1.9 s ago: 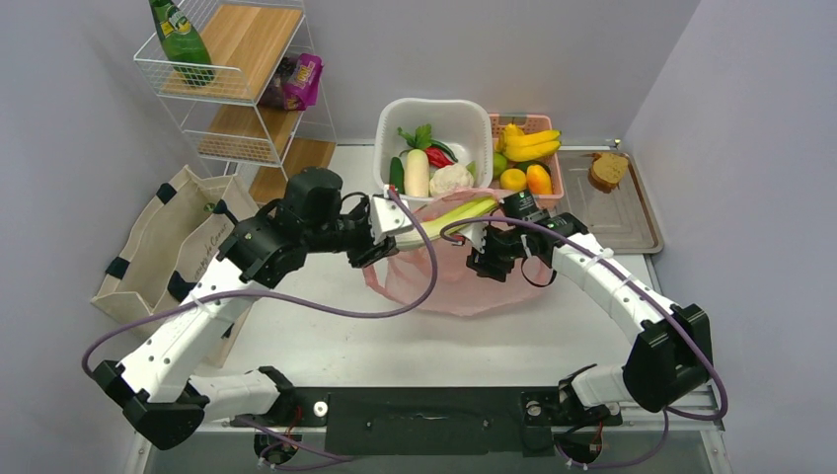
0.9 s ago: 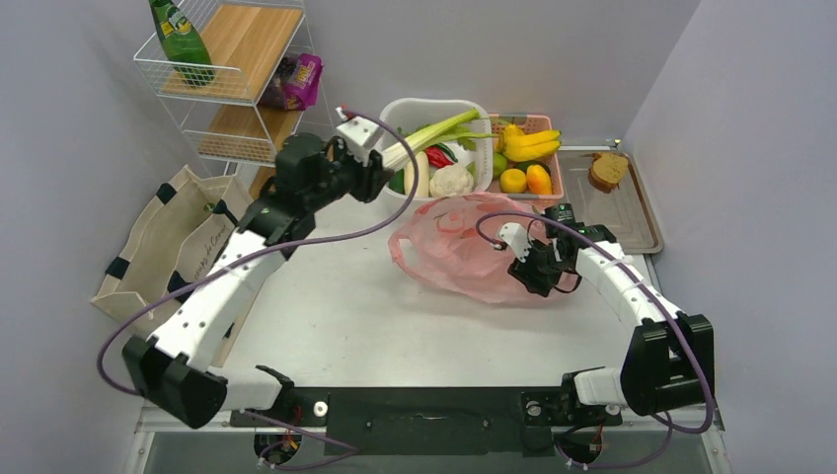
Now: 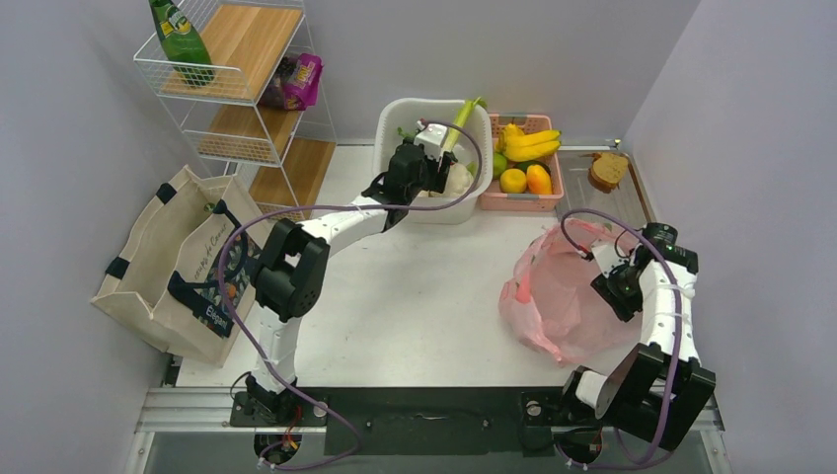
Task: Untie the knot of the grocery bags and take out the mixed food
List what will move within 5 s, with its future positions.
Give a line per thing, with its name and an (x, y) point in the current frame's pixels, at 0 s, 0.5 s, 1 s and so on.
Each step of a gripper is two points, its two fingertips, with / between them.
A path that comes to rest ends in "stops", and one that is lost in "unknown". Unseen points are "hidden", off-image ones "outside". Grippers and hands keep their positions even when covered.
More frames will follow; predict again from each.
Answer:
celery stalk: (455, 134) (433, 152) stops
pink plastic bag: (570, 291) (570, 302) (570, 303) (570, 304) (570, 304) (570, 305) (567, 305) (565, 307) (563, 306) (566, 307) (572, 308)
beige canvas tote bag: (184, 263) (184, 263) (187, 265) (188, 266) (233, 273) (311, 284) (378, 284) (398, 284) (400, 280) (402, 271) (402, 267)
green glass bottle: (212, 210) (212, 210) hidden hidden hidden hidden (439, 251) stops
cassava chips bag: hidden hidden hidden hidden hidden (335, 272) (373, 283) (392, 287) (393, 283) (392, 273) (391, 271)
robot's left gripper: (424, 161)/(446, 170) (403, 151)/(427, 166) (217, 162)/(258, 165) (167, 246)/(204, 248) (251, 262)/(254, 264) (370, 263)/(371, 266) (425, 285)/(422, 294) (362, 226)/(369, 264) (323, 243)/(339, 265) (347, 223)/(349, 225) (389, 204)/(400, 231)
robot's right gripper: (619, 317)/(634, 304) (609, 290)/(632, 269) (538, 236)/(566, 206) (485, 204)/(511, 176) (486, 194)/(516, 170) (491, 185)/(524, 166) (489, 168)/(520, 151) (423, 207)/(440, 172) (430, 212)/(440, 184) (465, 214)/(467, 211) (472, 236)/(474, 234)

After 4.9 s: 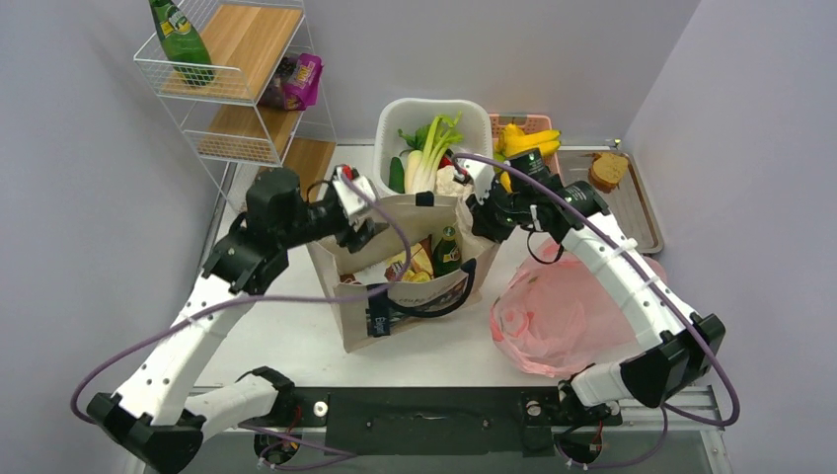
green glass bottle: (446, 253) (446, 253) (445, 253) (445, 255) (445, 257) (443, 254) (442, 230) (407, 147) (365, 71) (312, 40) (263, 32)
robot's left gripper: (375, 194)/(389, 223) (428, 237)/(432, 251) (437, 223)/(448, 245) (446, 227)/(455, 243) (453, 233)/(457, 240) (449, 230)/(454, 238) (447, 199)/(453, 207) (407, 111)/(417, 117) (350, 24)/(363, 28) outside outside

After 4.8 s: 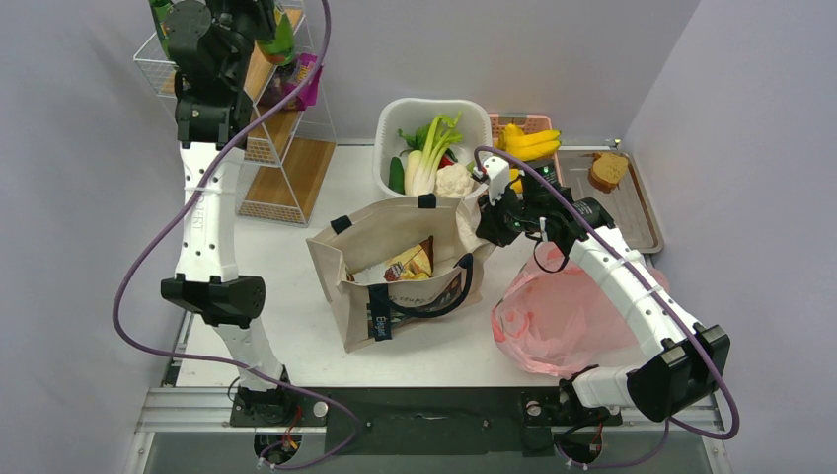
green glass bottle: (275, 29) (240, 40) (216, 47) stops
robot's left gripper: outside outside outside outside outside outside (395, 170)/(406, 192) (394, 260)/(399, 282) (377, 302)/(375, 339) (382, 278)/(390, 312) (396, 280)/(397, 284)
robot's right gripper: (476, 234)/(478, 232) (474, 235)/(476, 233) (474, 235)/(476, 233) (472, 237)/(474, 235) (469, 238)/(471, 236) (467, 237)/(469, 235) (464, 233)/(466, 231) (463, 231)/(465, 229) (468, 261)/(469, 258) (471, 266)/(472, 263) (472, 257)/(473, 254)

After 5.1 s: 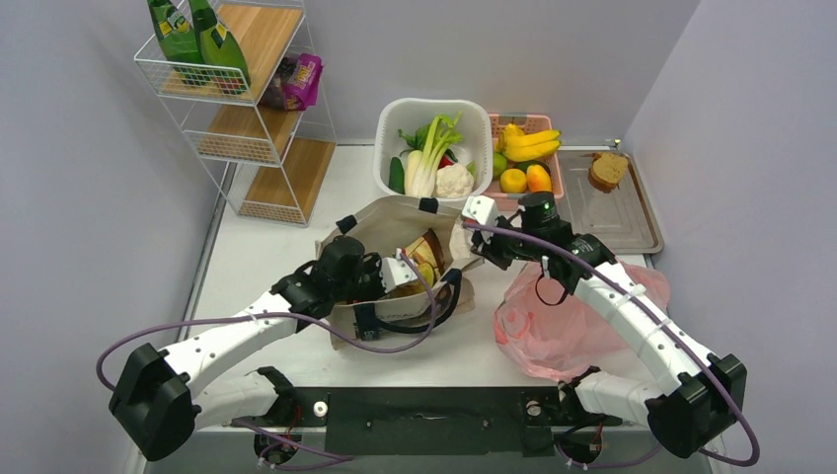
pink plastic bag: (577, 312) (574, 310) (572, 308) (570, 308) (568, 307) (565, 306) stops
beige canvas tote bag: (395, 268) (392, 252) (388, 236) (392, 251) (395, 254) (403, 241) (411, 233) stops
cassava chips bag: (398, 270) (393, 250) (390, 229) (384, 244) (381, 246) (386, 213) (394, 158) (404, 120) (417, 108) (423, 101) (421, 123)
robot's left gripper: (392, 281)/(394, 285) (388, 250)/(389, 255) (381, 226)/(382, 230) (376, 250)/(376, 255) (373, 242)/(373, 246) (373, 221)/(373, 225) (368, 155)/(371, 160) (377, 124)/(380, 128) (395, 117)/(398, 120) (340, 112)/(368, 144) (369, 144)/(387, 179)
robot's right gripper: (472, 250)/(473, 247) (467, 242)/(482, 216) (452, 214)/(472, 187) (447, 210)/(465, 190) (447, 206)/(465, 187) (456, 193)/(464, 185) (457, 152)/(481, 145) (465, 99)/(487, 109) (432, 98)/(445, 102) (461, 80)/(463, 83) (448, 108)/(449, 112)

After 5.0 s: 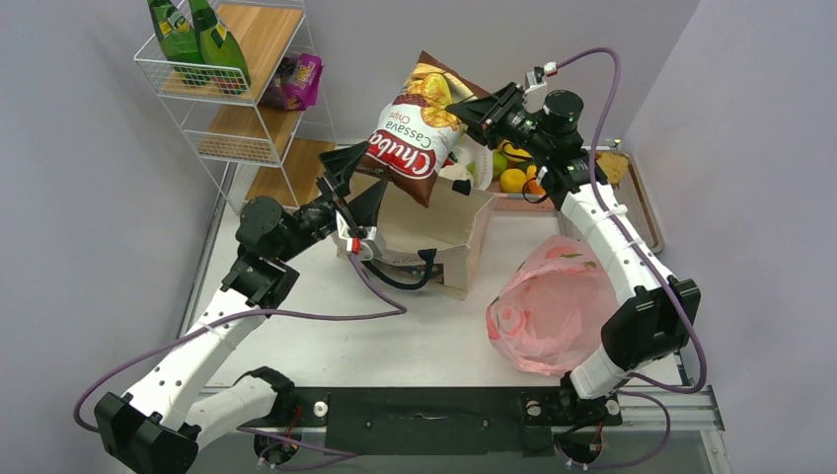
cassava chips bag: (421, 126) (424, 134) (418, 162) (421, 172) (407, 149) (380, 120) (335, 100) (336, 100) (319, 100) (292, 102) (265, 103)
robot's left gripper: (369, 144)/(387, 179) (365, 164)/(375, 196) (382, 192)/(385, 219) (414, 219)/(414, 222) (421, 187)/(421, 190) (407, 137)/(407, 140) (360, 105)/(362, 108) (366, 107)/(367, 110) (350, 99)/(352, 102) (324, 102)/(326, 105) (297, 100)/(299, 103)
robot's right gripper: (448, 109)/(449, 113) (448, 115)/(449, 120) (434, 140)/(434, 144) (429, 149)/(429, 154) (464, 114)/(469, 145) (488, 105)/(495, 137) stops

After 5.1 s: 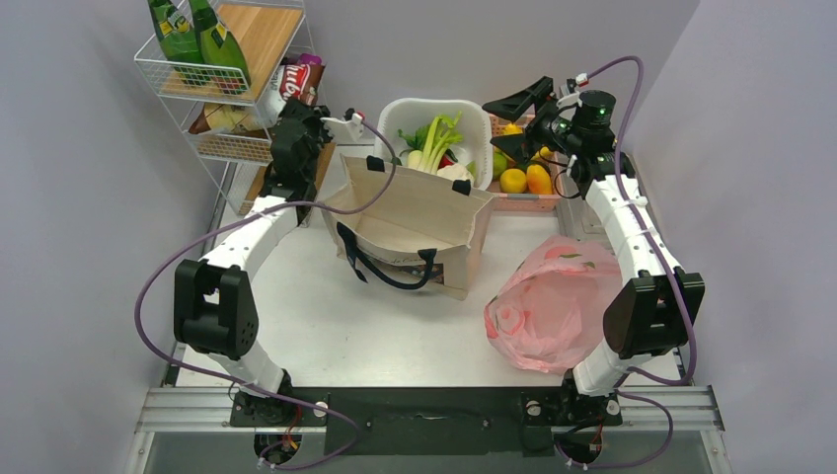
pink plastic bag: (560, 305) (560, 305) (560, 305) (560, 305) (560, 305) (560, 305) (561, 307) (562, 310) (560, 303) (548, 263) (537, 223)
cassava chips bag: (262, 103) (258, 105) (256, 109) (257, 113) (258, 115) stops
robot's left gripper: (293, 99)/(295, 102) (289, 107)/(291, 110) (286, 117)/(291, 125) (290, 124)/(306, 153) (292, 128)/(310, 159) (308, 133)/(325, 166) (348, 159)/(363, 197) (372, 192)/(383, 231) (365, 199)/(377, 237) (360, 175)/(378, 211) (406, 166)/(419, 208)
robot's right gripper: (485, 107)/(492, 139) (484, 108)/(492, 140) (484, 108)/(492, 140) (484, 108)/(492, 140) (484, 108)/(492, 140) (485, 110)/(494, 141) (521, 146)/(547, 159) (573, 273)/(606, 265) (563, 301)/(593, 292) (571, 272)/(573, 271) (582, 174)/(585, 172)

